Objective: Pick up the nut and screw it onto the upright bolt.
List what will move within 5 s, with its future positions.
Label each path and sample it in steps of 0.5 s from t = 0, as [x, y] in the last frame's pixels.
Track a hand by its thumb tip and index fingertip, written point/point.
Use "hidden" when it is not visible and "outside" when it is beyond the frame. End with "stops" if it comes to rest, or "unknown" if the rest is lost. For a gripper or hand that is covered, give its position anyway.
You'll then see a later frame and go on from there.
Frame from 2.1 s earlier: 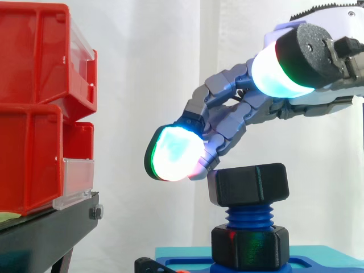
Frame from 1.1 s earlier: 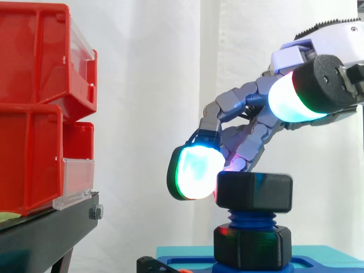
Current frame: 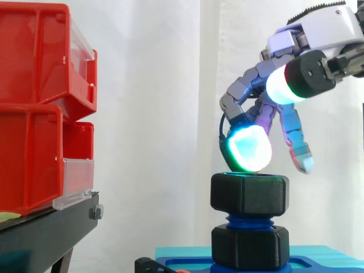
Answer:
five-fingered robot hand: [269, 91]/[258, 167] [261, 71]/[213, 154] [262, 70]/[191, 158] [274, 93]/[204, 183] [275, 95]/[221, 188] [275, 96]/[251, 183] [275, 97]/[280, 178] [275, 70]/[261, 156] [270, 58]/[212, 145] [266, 77]/[188, 162] [270, 97]/[190, 182]

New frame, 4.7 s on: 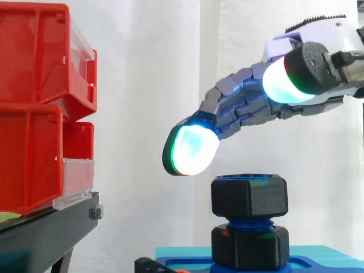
five-fingered robot hand: [266, 86]/[185, 172] [272, 104]/[192, 189] [273, 105]/[214, 200] [276, 117]/[275, 189] [271, 89]/[245, 168] [271, 76]/[196, 156] [279, 84]/[195, 168] [280, 97]/[196, 183] [275, 111]/[207, 197] [275, 110]/[228, 197] [274, 106]/[279, 175]

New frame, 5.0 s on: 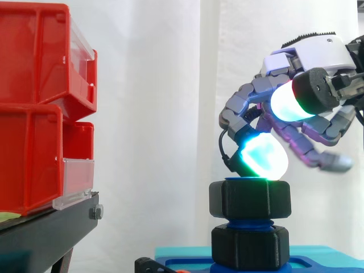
five-fingered robot hand: [274, 106]/[279, 175] [273, 55]/[231, 130] [268, 74]/[189, 152] [271, 81]/[176, 174] [264, 88]/[172, 185] [256, 94]/[169, 196] [253, 97]/[186, 206] [251, 90]/[202, 197] [251, 76]/[218, 176] [250, 61]/[234, 156] [247, 44]/[208, 135]

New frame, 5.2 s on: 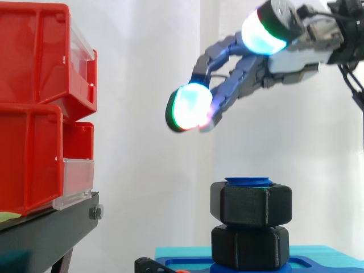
five-fingered robot hand: [245, 37]/[186, 127] [246, 57]/[169, 148] [268, 86]/[180, 177] [299, 131]/[190, 197] [291, 123]/[196, 198] [291, 131]/[242, 200] [291, 109]/[273, 177] [281, 72]/[230, 156] [271, 64]/[195, 159] [277, 67]/[195, 171] [271, 65]/[183, 168]

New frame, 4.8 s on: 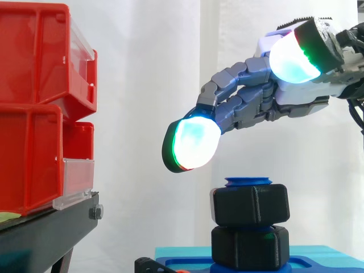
five-fingered robot hand: [273, 63]/[187, 167] [268, 69]/[177, 171] [261, 90]/[169, 192] [258, 97]/[198, 192] [254, 103]/[227, 191] [251, 85]/[218, 171] [247, 51]/[185, 138] [251, 65]/[178, 153] [257, 91]/[177, 181] [263, 120]/[180, 210] [262, 124]/[196, 214]

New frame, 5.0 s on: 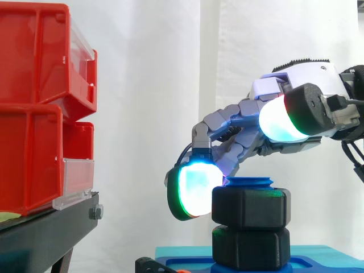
five-fingered robot hand: [262, 124]/[196, 214] [265, 129]/[229, 214] [261, 115]/[240, 193] [255, 88]/[214, 165] [252, 85]/[166, 163] [262, 105]/[172, 190] [266, 115]/[196, 201] [265, 119]/[228, 202] [263, 122]/[260, 203] [264, 118]/[231, 201] [264, 114]/[202, 199]

